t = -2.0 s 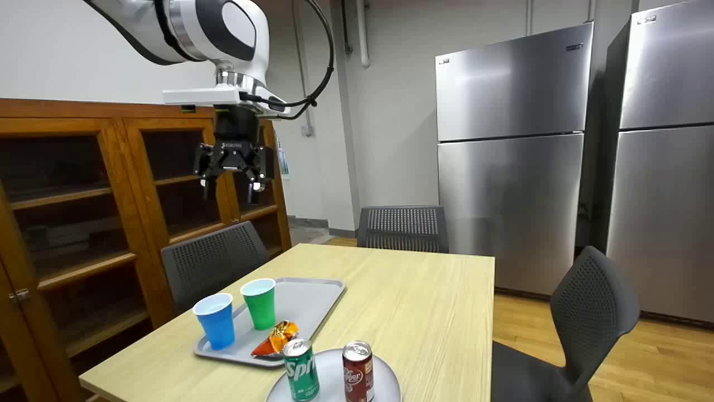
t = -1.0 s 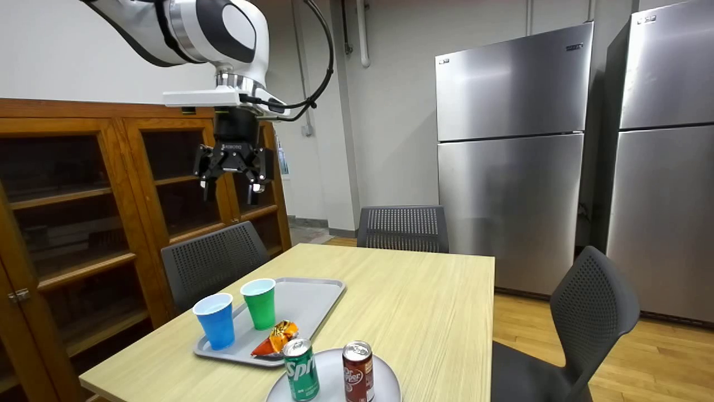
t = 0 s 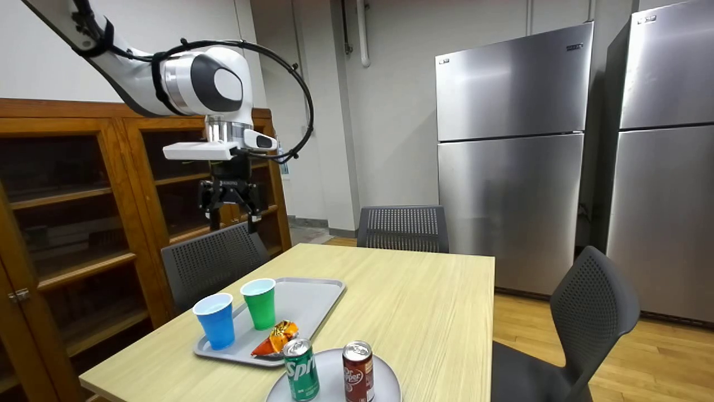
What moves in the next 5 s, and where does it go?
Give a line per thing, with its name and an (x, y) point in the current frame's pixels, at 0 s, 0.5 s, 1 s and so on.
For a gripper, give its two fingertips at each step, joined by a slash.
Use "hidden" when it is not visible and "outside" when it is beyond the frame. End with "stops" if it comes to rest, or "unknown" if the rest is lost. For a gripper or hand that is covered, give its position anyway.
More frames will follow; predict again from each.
gripper: (254, 233)/(218, 230) (259, 248)/(224, 245) (260, 248)/(224, 245) (260, 267)/(224, 264) (266, 287)/(230, 285) (270, 307)/(235, 305) (270, 313)/(234, 311) (270, 318)/(233, 316) (271, 329)/(235, 327) (278, 334)/(243, 331) (288, 329)/(254, 328)

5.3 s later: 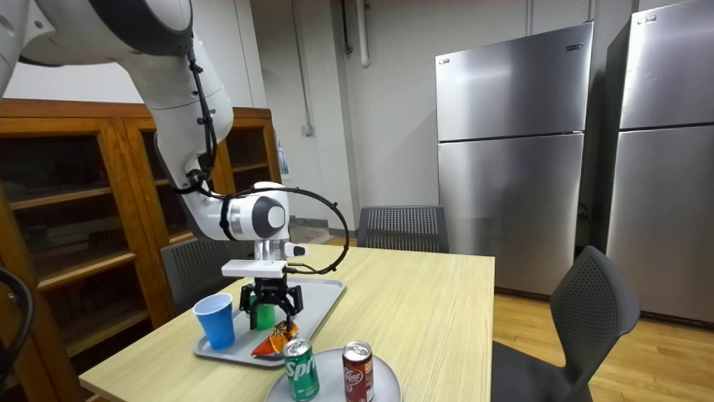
orange snack bag: (277, 339) (276, 340) (275, 341) (274, 341) (278, 338) (291, 321) (313, 306) (331, 303) (343, 307) (347, 316) (350, 323)
gripper: (290, 329)/(256, 328) (292, 330)/(258, 329) (287, 332)/(263, 331) (277, 334)/(274, 334) (276, 333)/(276, 333) (287, 316)/(287, 316) (309, 300)/(309, 300) (331, 294)/(330, 294) (341, 303)/(341, 302) (346, 309)/(346, 309) (352, 305)/(335, 301)

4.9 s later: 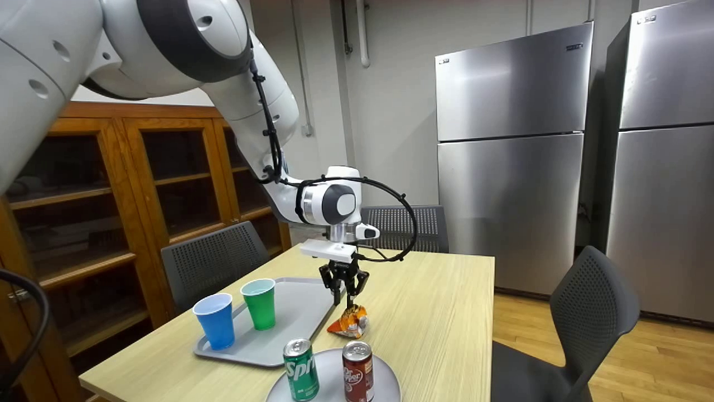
gripper: (351, 307)/(339, 305) (349, 293)/(322, 287) (330, 278)/(300, 273) (301, 274)/(270, 271) (288, 273)/(256, 271) (286, 276)/(255, 273) (291, 283)/(262, 281) (292, 289)/(262, 287) (289, 295)/(259, 292) (282, 296)/(262, 294) (274, 294)/(272, 294)

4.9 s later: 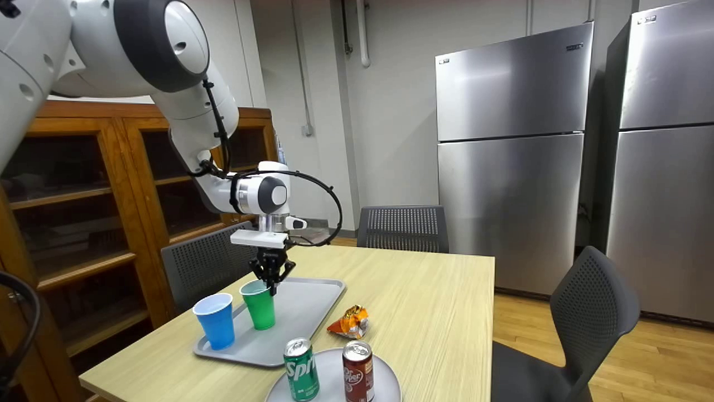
green plastic cup: (260, 304) (257, 296) (248, 288) (230, 278) (215, 275) (205, 283) (202, 291) (203, 295) (207, 298) stops
gripper: (275, 294)/(271, 294) (274, 291)/(272, 291) (264, 274)/(263, 274) (246, 264)/(244, 264) (229, 265)/(228, 265) (220, 273)/(219, 273) (218, 280)/(216, 281) (219, 283)/(217, 283) (222, 285)/(216, 286) (232, 278)/(208, 281) (243, 265)/(212, 269)

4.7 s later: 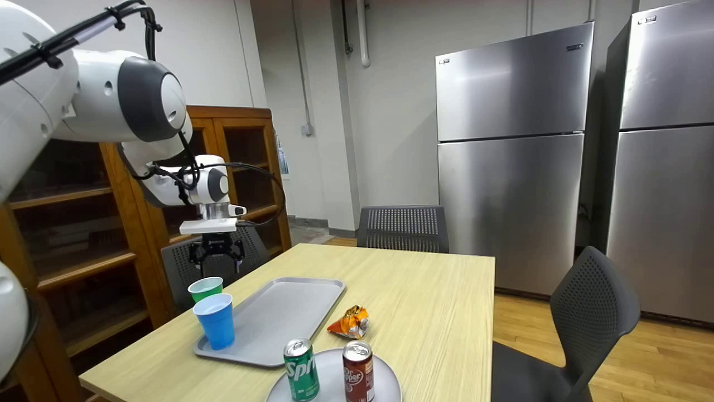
gripper: (238, 272)/(207, 275) (247, 264)/(216, 267) (258, 268)/(227, 272) (257, 277)/(223, 282) (251, 290)/(215, 295) (251, 297)/(215, 302) (252, 299)/(216, 303) (252, 299)/(216, 304) (255, 308)/(220, 313) (254, 313)/(219, 319) (251, 306)/(216, 312)

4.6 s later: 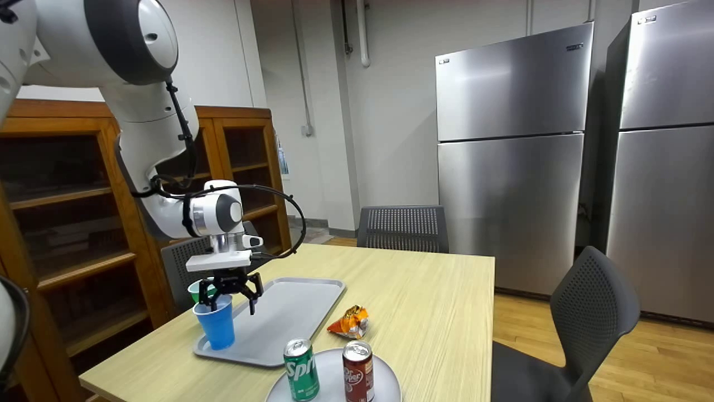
blue plastic cup: (216, 320) (217, 320) (218, 319) (217, 318) (198, 320) (178, 321) (160, 325) (150, 339) (144, 349) (143, 354) (144, 355)
gripper: (253, 312)/(218, 318) (250, 305)/(216, 311) (241, 310)/(226, 313) (234, 308)/(233, 308) (226, 296)/(225, 296) (206, 302)/(205, 302) (180, 314)/(179, 315) (173, 328)/(172, 328) (167, 336)/(166, 336) stops

